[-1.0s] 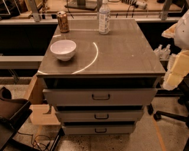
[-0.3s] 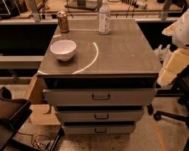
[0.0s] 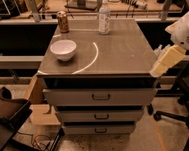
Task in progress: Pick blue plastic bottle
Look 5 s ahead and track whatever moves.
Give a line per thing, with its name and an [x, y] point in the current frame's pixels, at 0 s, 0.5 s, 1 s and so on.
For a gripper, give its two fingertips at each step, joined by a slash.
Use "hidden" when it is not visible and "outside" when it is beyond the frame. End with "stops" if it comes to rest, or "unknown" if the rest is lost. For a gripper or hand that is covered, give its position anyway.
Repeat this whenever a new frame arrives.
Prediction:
robot gripper: [153, 74]/[155, 66] [141, 57]/[145, 51] [130, 43]/[134, 38] [121, 35]/[125, 30] [118, 34]/[123, 29] [111, 28]/[116, 23] [107, 23]/[113, 19] [105, 20]/[110, 17] [101, 18]/[107, 14] [98, 16]/[103, 13] [94, 16]/[99, 13]

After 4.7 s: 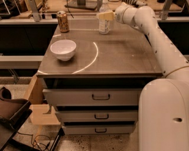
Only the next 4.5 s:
clear plastic bottle: [104, 18] [104, 18] [104, 18] [103, 18] [101, 18] [100, 18] [100, 18] [101, 17] [107, 12] [114, 5]
robot gripper: [97, 16]/[102, 12] [93, 16]/[98, 13] [91, 16]/[96, 13] [93, 15]/[96, 12] [93, 14]/[96, 12] [93, 14]/[96, 12] [93, 14]/[96, 12] [95, 12]/[97, 10] [100, 6]/[103, 5] [107, 1]/[110, 0]

